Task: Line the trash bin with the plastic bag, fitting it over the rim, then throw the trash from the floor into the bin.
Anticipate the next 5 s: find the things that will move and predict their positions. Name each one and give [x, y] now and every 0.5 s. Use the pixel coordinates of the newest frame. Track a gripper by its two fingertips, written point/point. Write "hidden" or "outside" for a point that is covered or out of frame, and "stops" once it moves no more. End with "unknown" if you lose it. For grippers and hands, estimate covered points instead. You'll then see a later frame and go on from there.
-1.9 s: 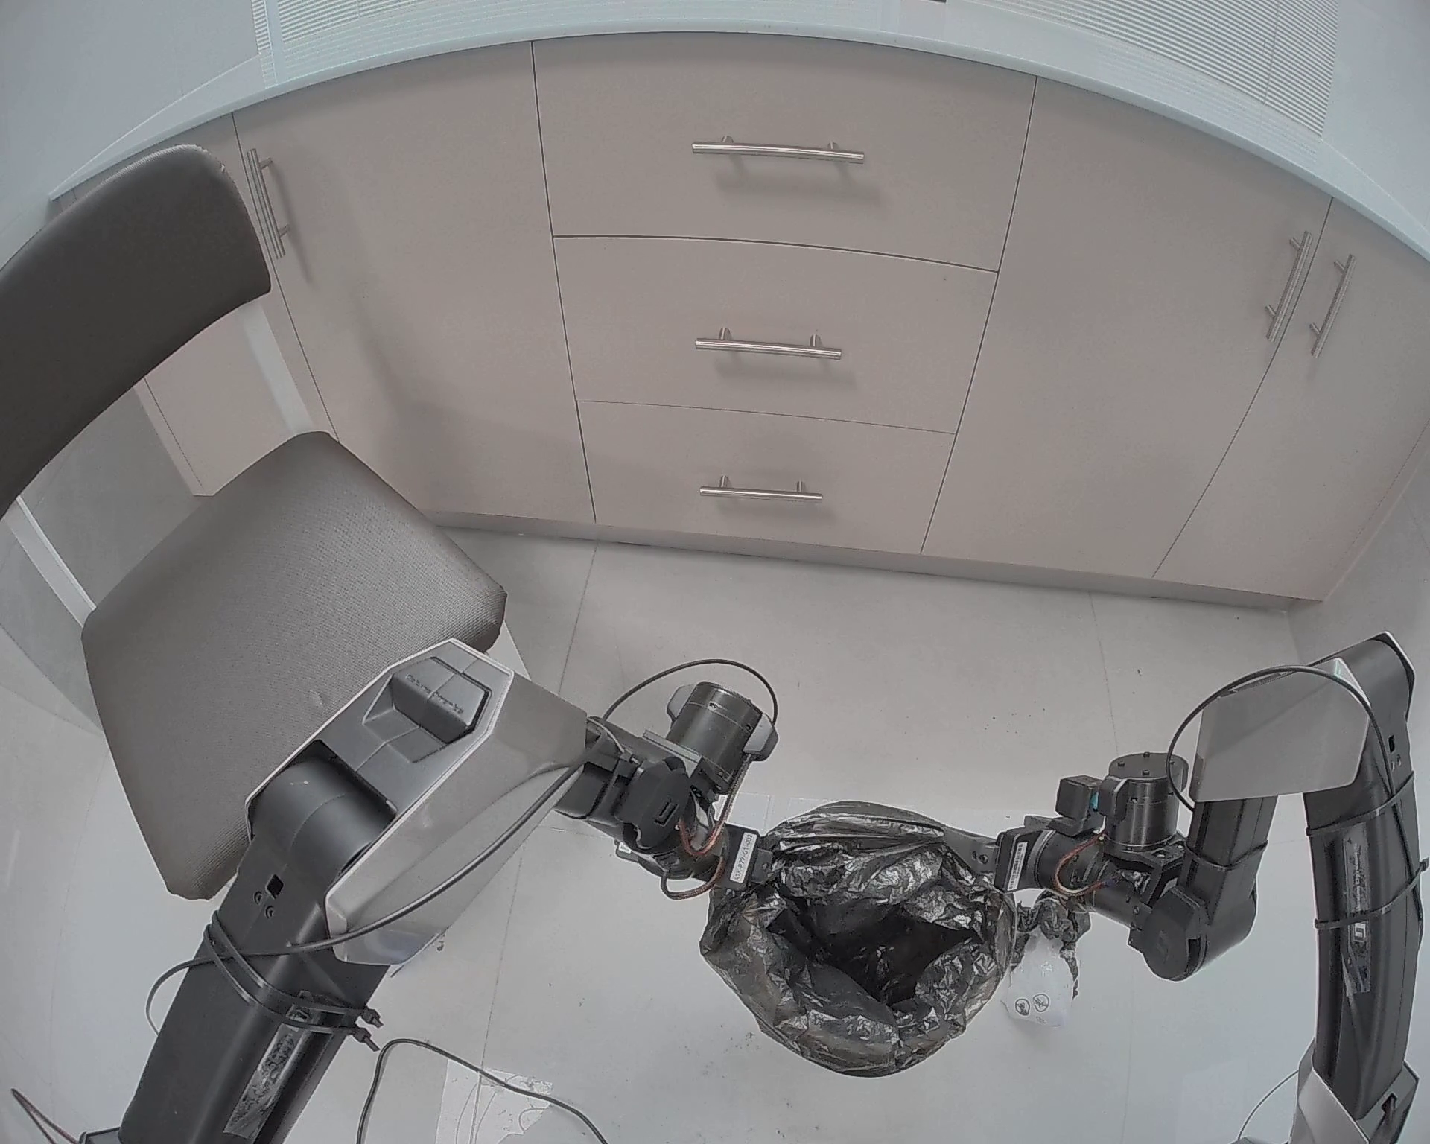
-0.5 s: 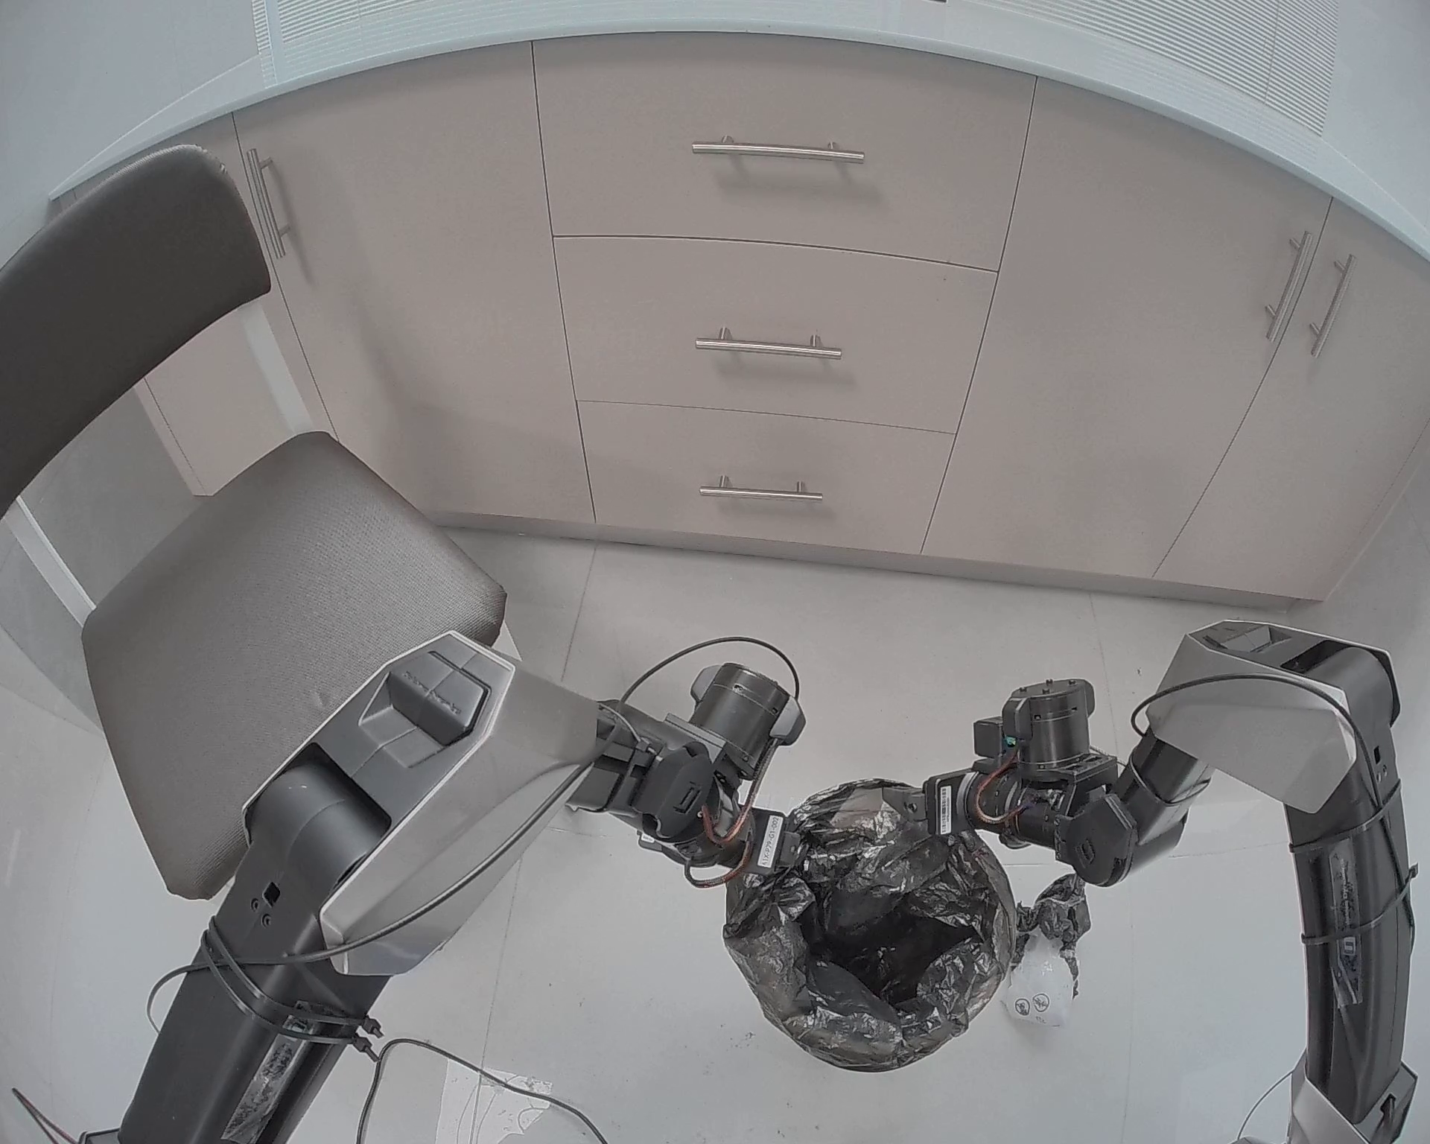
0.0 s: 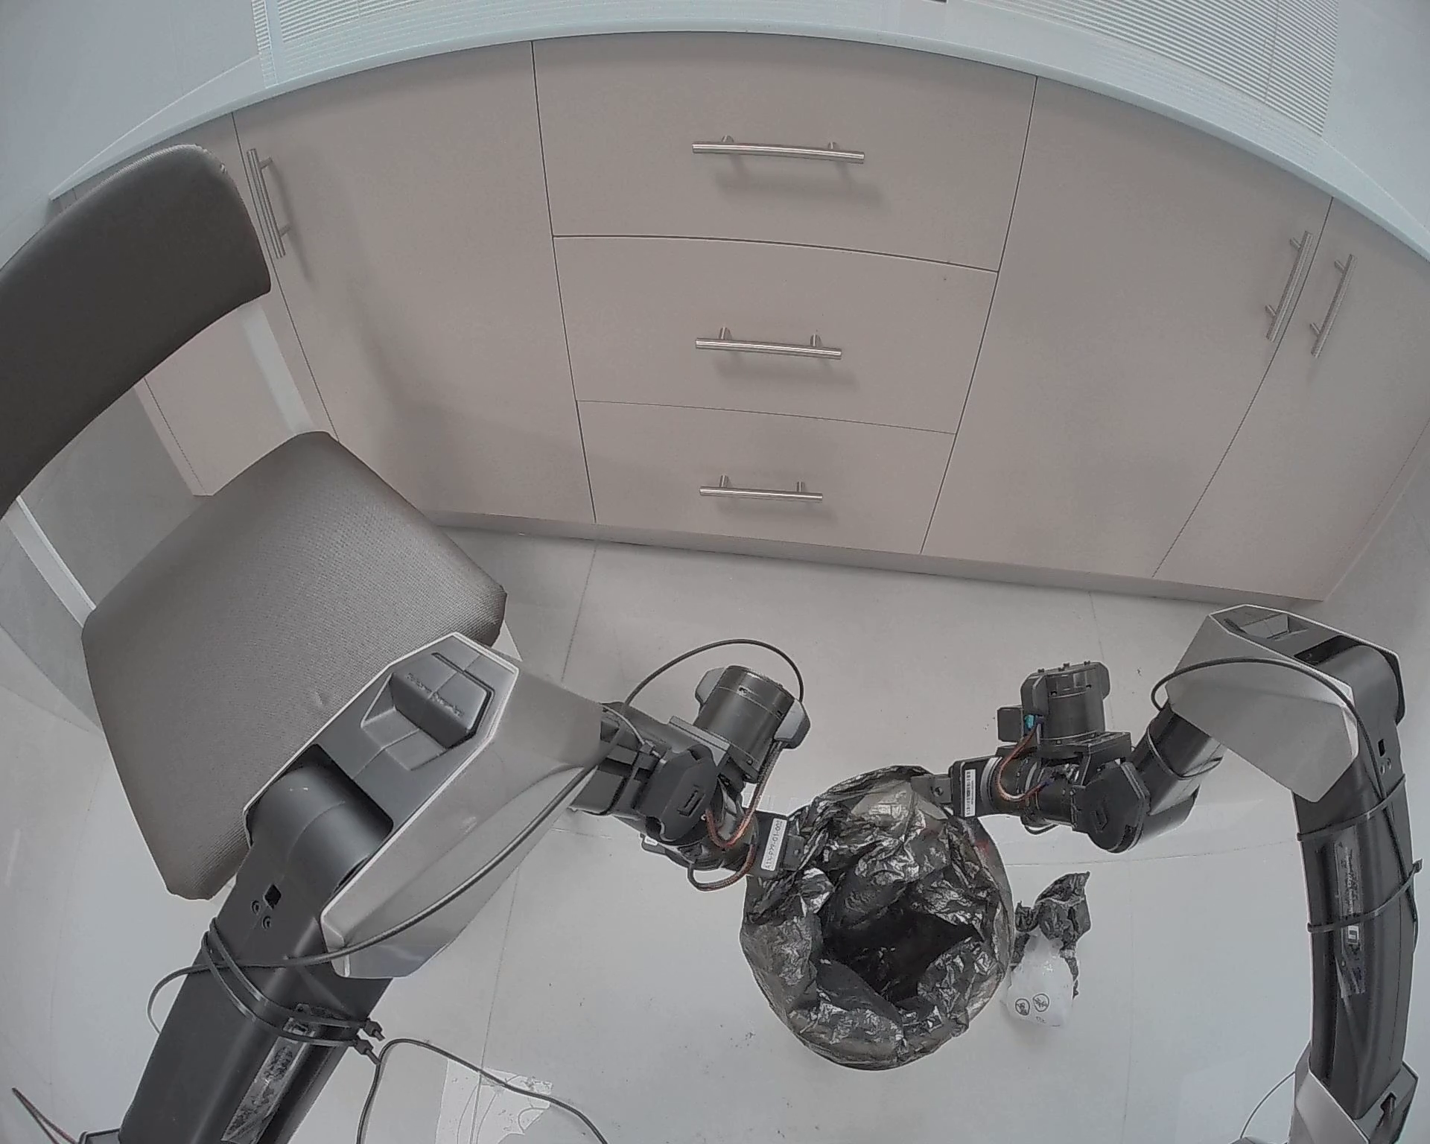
robot's left gripper: [685, 837]/[787, 859] [684, 839]/[787, 861] [693, 844]/[799, 855] [716, 897]/[827, 917] [695, 865]/[799, 897] [682, 874]/[785, 907] [703, 866]/[810, 894] [703, 854]/[812, 878] [718, 829]/[832, 848] [718, 818]/[830, 834] [699, 860]/[805, 876]
robot's right gripper: [920, 778]/[999, 765] [938, 791]/[1015, 780] [942, 795]/[1014, 791] [947, 795]/[1013, 801] [947, 792]/[1011, 799] [941, 805]/[1007, 809] [919, 844]/[995, 838] [905, 840]/[989, 832] [900, 824]/[983, 818] [907, 789]/[980, 795] [907, 784]/[979, 794]

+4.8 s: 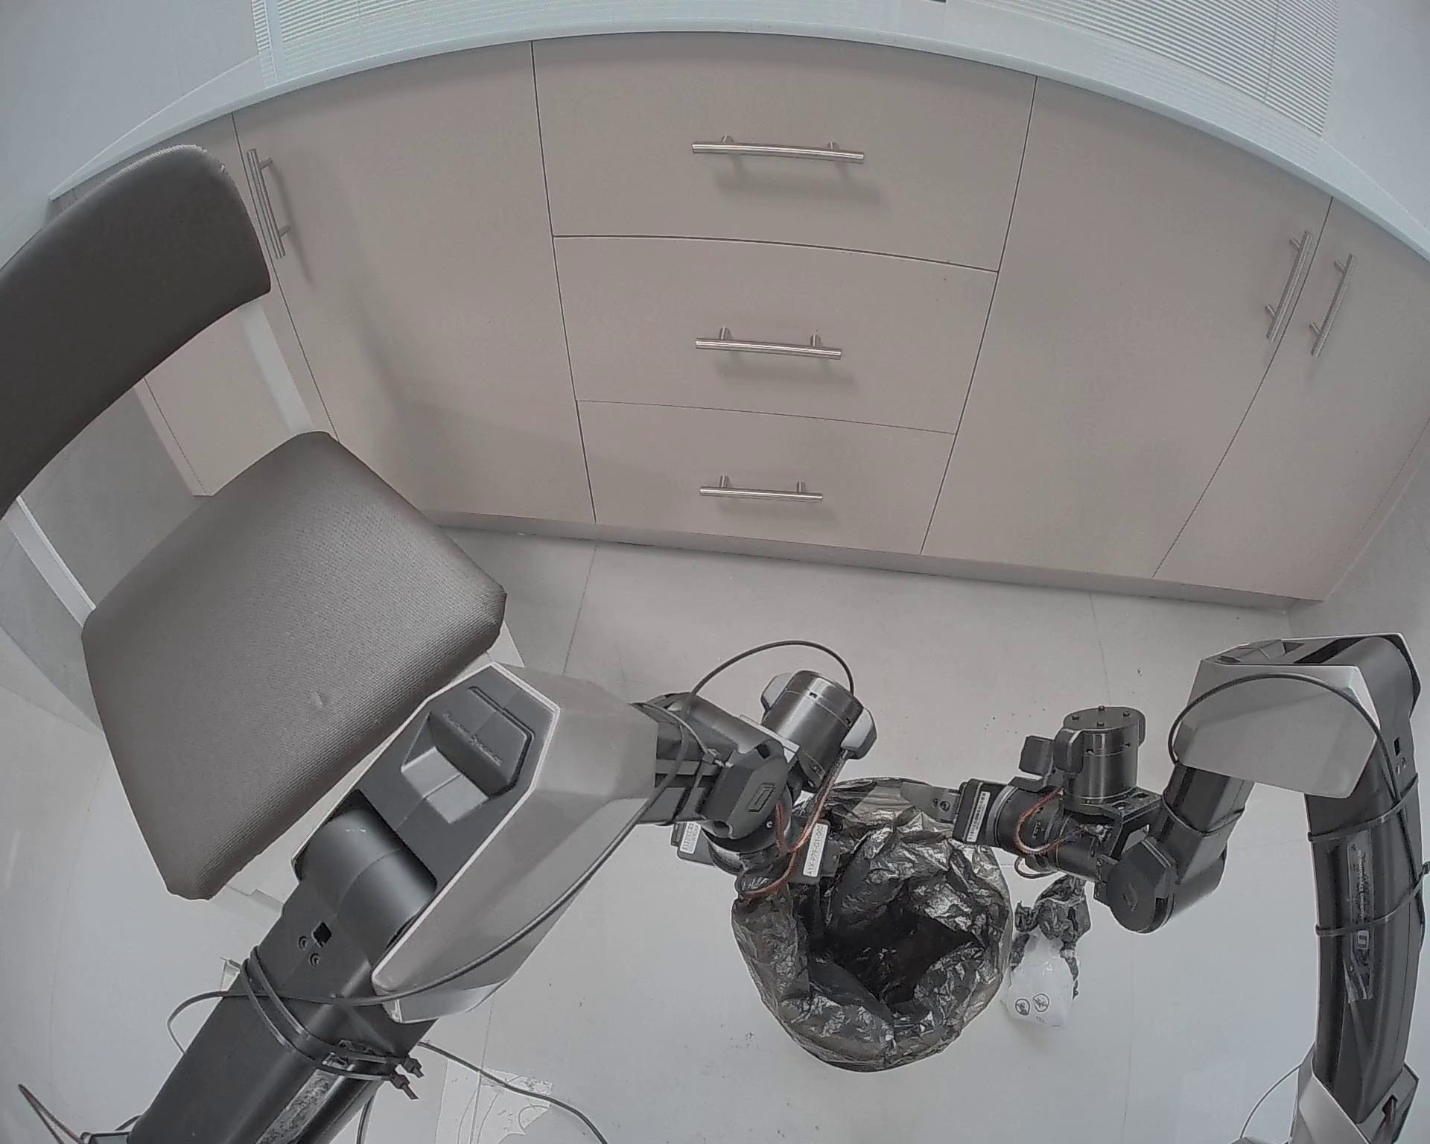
black plastic bin liner: [874, 925] [874, 925] [874, 925] [874, 925] [873, 925] [870, 925] [844, 932] [838, 946] stops
robot's left gripper: [707, 845]/[814, 866] [705, 860]/[813, 866] [720, 860]/[829, 850] [704, 876]/[810, 866] [709, 887]/[818, 880] [728, 883]/[842, 878] [730, 878]/[844, 872] [729, 878]/[843, 873] [701, 871]/[813, 873] [670, 868]/[777, 868] [667, 862]/[775, 858]

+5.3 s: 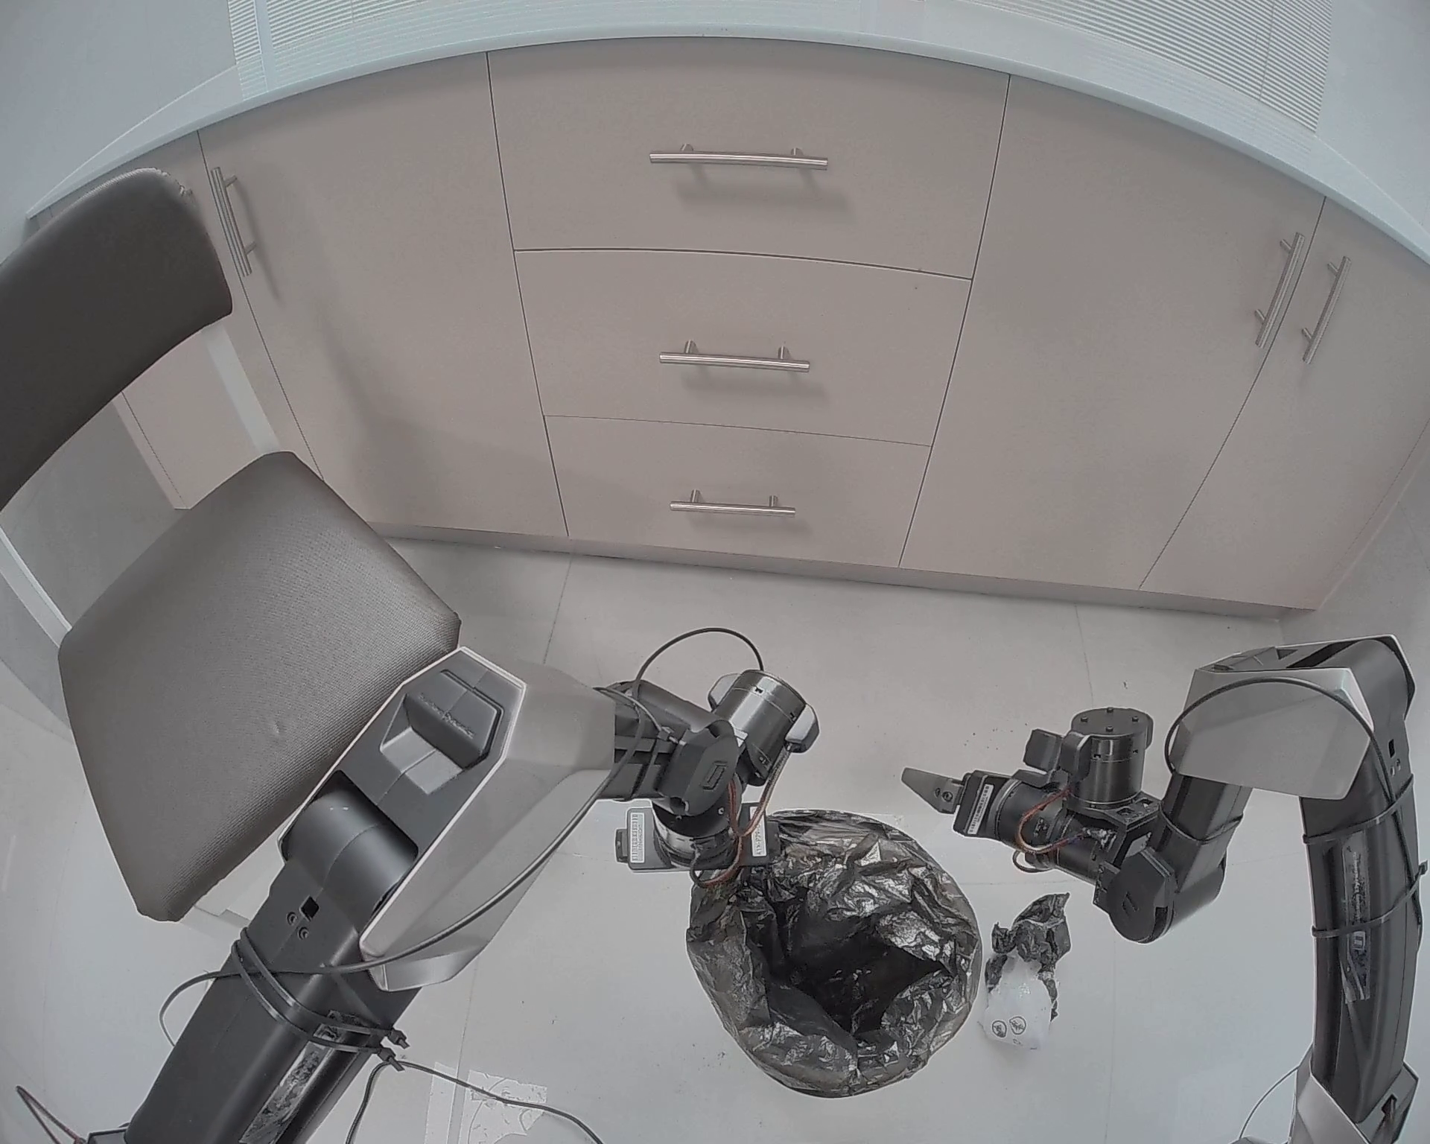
robot's left gripper: [647, 859]/[753, 854] [628, 866]/[732, 861] [620, 901]/[721, 898] [639, 913]/[747, 898] [658, 923]/[772, 909] [670, 957]/[780, 948] [646, 1023]/[750, 1027] [666, 994]/[774, 995] [725, 921]/[852, 943] [616, 736]/[781, 854] [101, 533]/[247, 609]
robot's right gripper: [909, 771]/[979, 782] [908, 775]/[978, 785] [907, 778]/[978, 788] [912, 829]/[985, 819] [909, 872]/[982, 851] [904, 863]/[977, 841] [903, 862]/[976, 840] [902, 863]/[975, 841] [904, 857]/[977, 835] [911, 853]/[983, 835] [915, 852]/[986, 835]

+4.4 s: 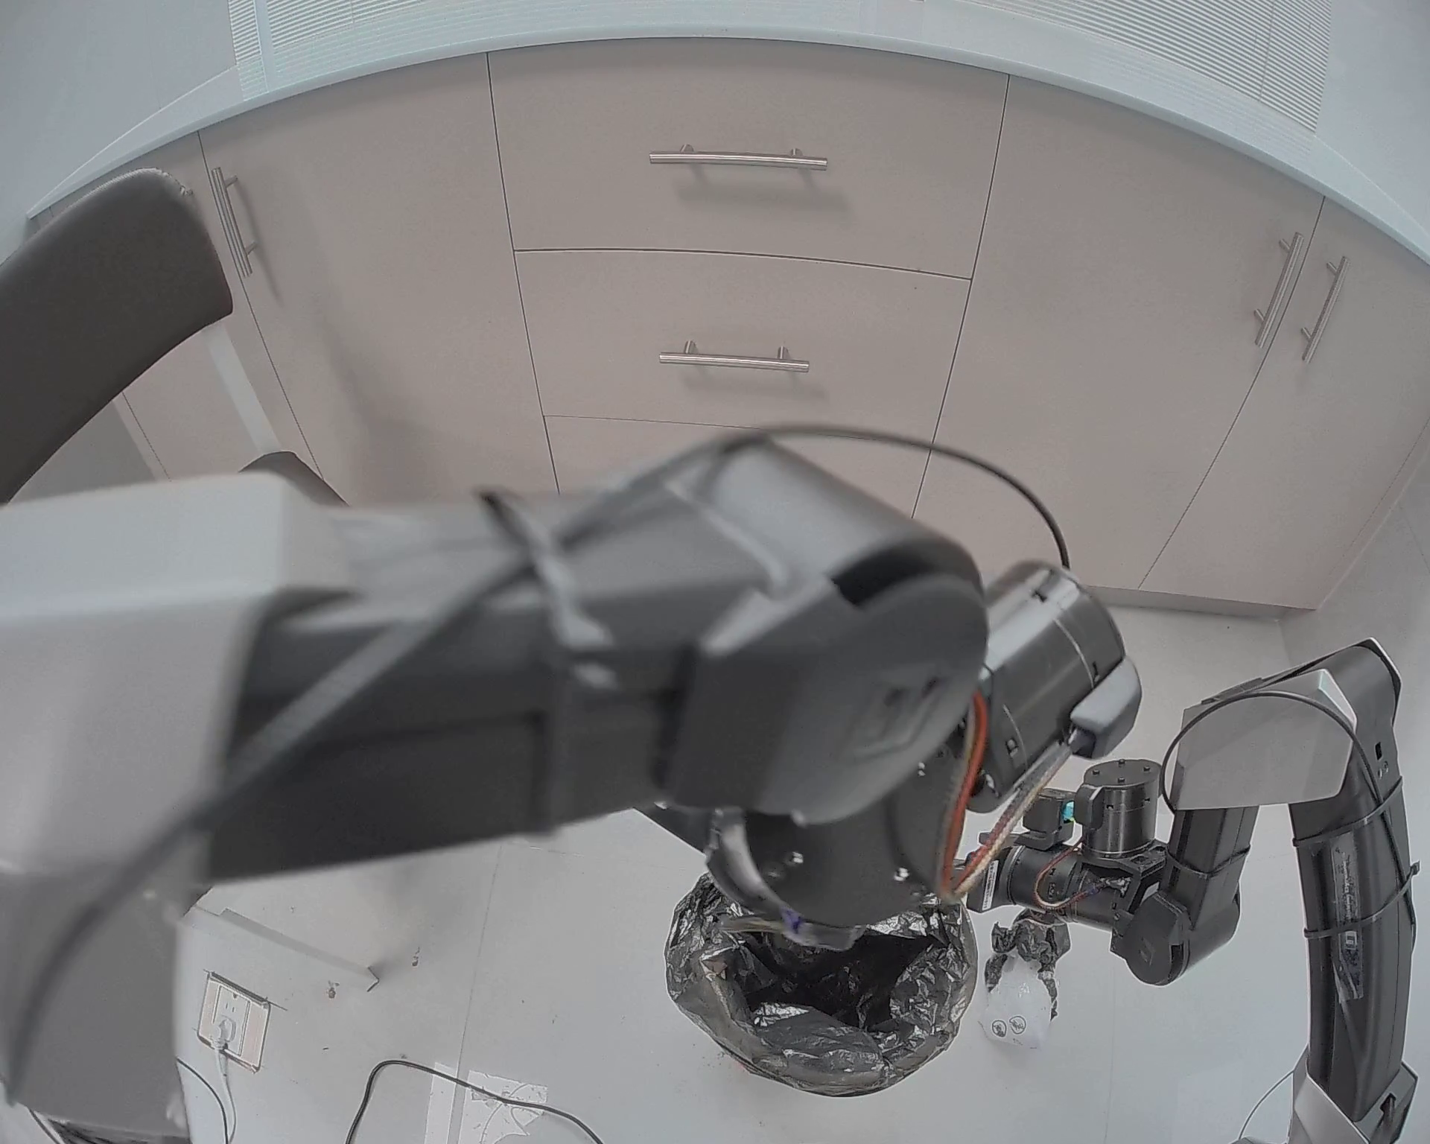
robot's left gripper: [673, 776]/[827, 874] [200, 549]/[364, 648] outside outside outside [43, 949]/[139, 994] [48, 960]/[142, 995] [53, 961]/[147, 999] [67, 964]/[167, 1013] stops
robot's right gripper: [910, 854]/[982, 835] [914, 852]/[986, 835] [918, 851]/[990, 835] [920, 850]/[991, 834] [921, 847]/[993, 831] [926, 830]/[999, 815] [975, 762]/[1048, 761] [962, 709]/[1035, 715] [969, 705]/[1041, 709] [972, 815]/[1043, 805] [988, 882]/[1059, 867]

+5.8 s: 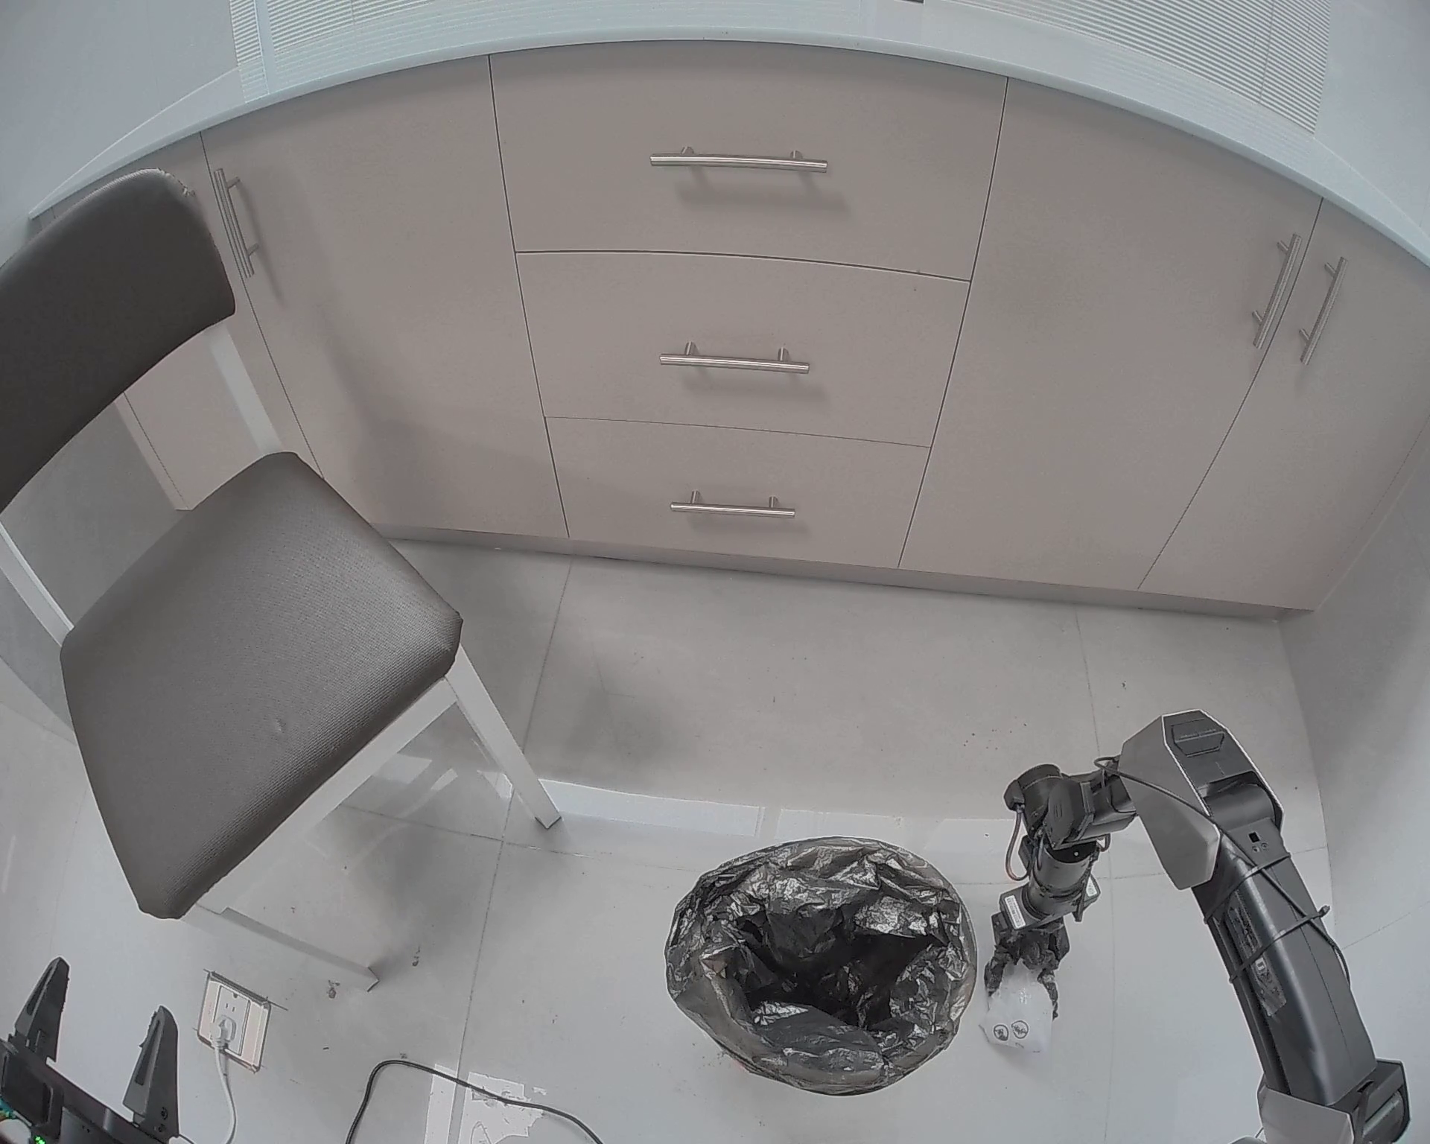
crumpled black and white trash: [1023, 976] [1023, 988] [1026, 997] [1034, 1035] [1053, 1023] [1069, 1002] [1072, 938] [991, 933] [909, 927] [891, 941] [888, 950]
robot's right gripper: [1005, 939]/[1074, 910] [1001, 952]/[1070, 920] [1030, 939]/[1033, 937] [1047, 989]/[1051, 987] [1090, 1024]/[1094, 1022] [1093, 972]/[1097, 970] [1096, 905]/[1100, 903] [1046, 869]/[1050, 866] [934, 878]/[938, 875] [868, 893]/[873, 890] [866, 910]/[871, 906]

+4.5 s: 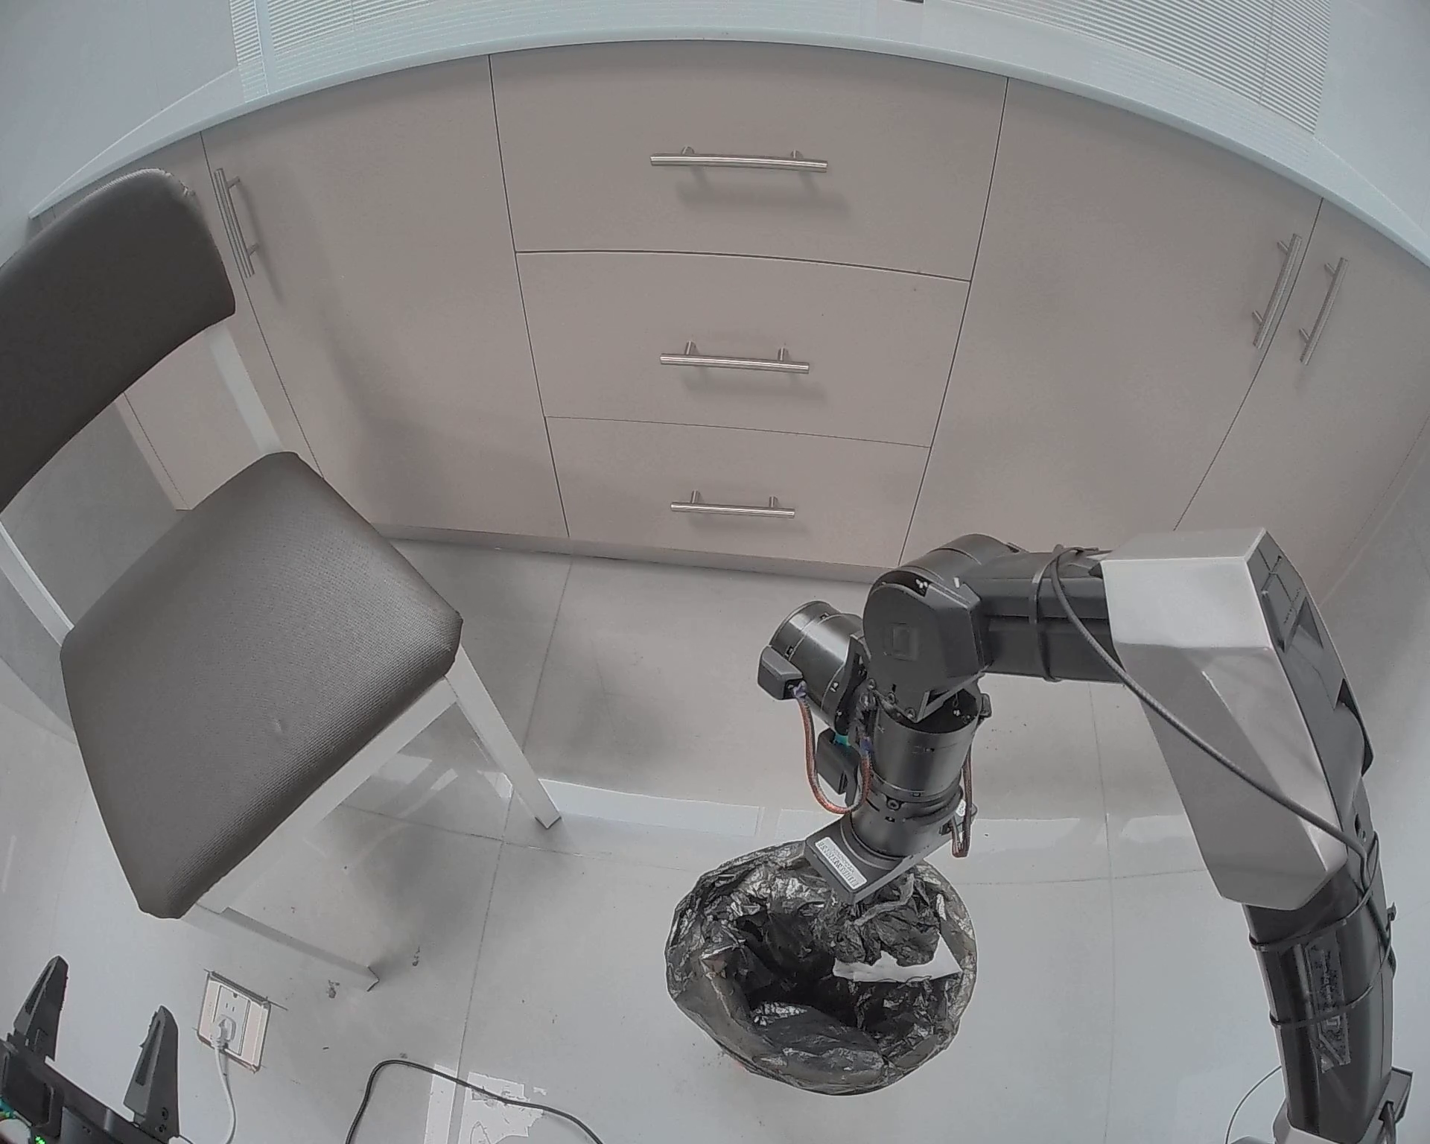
crumpled black and white trash: [891, 941] [888, 950] [850, 970] [833, 981] [830, 983] [829, 983] [829, 983] [827, 987] stops
robot's right gripper: [868, 893]/[873, 890] [866, 910]/[871, 906] [844, 944]/[884, 917] [811, 970]/[906, 909] [841, 937]/[847, 933] [829, 933]/[833, 931] [826, 922]/[830, 921] [825, 937]/[829, 935] [831, 945]/[835, 943] [837, 946]/[840, 944] [859, 908]/[863, 906]

